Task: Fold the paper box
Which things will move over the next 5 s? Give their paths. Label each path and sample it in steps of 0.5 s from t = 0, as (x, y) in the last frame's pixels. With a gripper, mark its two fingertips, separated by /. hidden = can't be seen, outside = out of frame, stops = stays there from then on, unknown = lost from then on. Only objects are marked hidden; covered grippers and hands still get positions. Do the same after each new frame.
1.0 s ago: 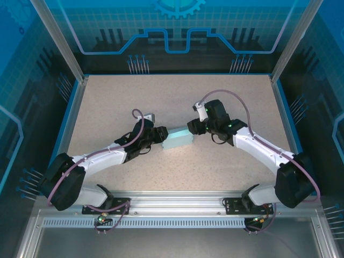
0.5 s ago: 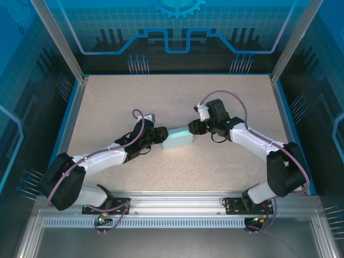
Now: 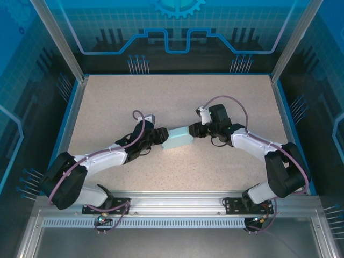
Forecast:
robot's left gripper: (158, 134)/(166, 132) (160, 133)/(167, 131) (162, 128)/(170, 127) (161, 130)/(169, 129) (159, 132)/(169, 130) (156, 134)/(169, 133) (158, 137)/(166, 135) (156, 137)/(166, 134) (157, 135)/(164, 132) (159, 132)/(165, 130) (158, 133)/(167, 130)
robot's right gripper: (190, 129)/(195, 128) (190, 128)/(195, 127) (193, 128)/(198, 126) (193, 129)/(198, 128) (192, 130)/(197, 129) (192, 129)/(197, 129) (191, 129)/(196, 128) (191, 129)/(196, 128) (191, 129)/(196, 128) (192, 130)/(198, 129) (195, 130)/(202, 128)

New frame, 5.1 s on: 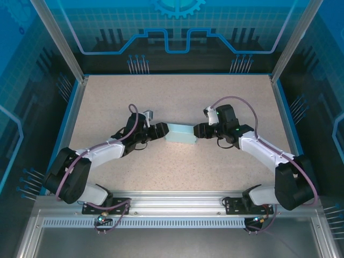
light blue paper box: (181, 134) (181, 133) (179, 124) (177, 108) (178, 106) (179, 113) (179, 117) stops
robot's left gripper: (158, 131)/(167, 128) (163, 130)/(170, 128) (164, 123)/(170, 121) (161, 102)/(167, 100) (162, 105)/(168, 103) (164, 119)/(171, 118) (161, 124)/(171, 122) (133, 113)/(150, 113) (106, 116)/(126, 114) (112, 124)/(130, 124) (112, 121)/(130, 121)
robot's right gripper: (194, 130)/(201, 129) (192, 132)/(199, 131) (191, 123)/(197, 122) (186, 100)/(191, 99) (186, 106)/(192, 105) (188, 119)/(194, 118) (192, 123)/(201, 122) (210, 109)/(230, 106) (226, 120)/(246, 118) (225, 121)/(243, 119) (222, 122)/(240, 119)

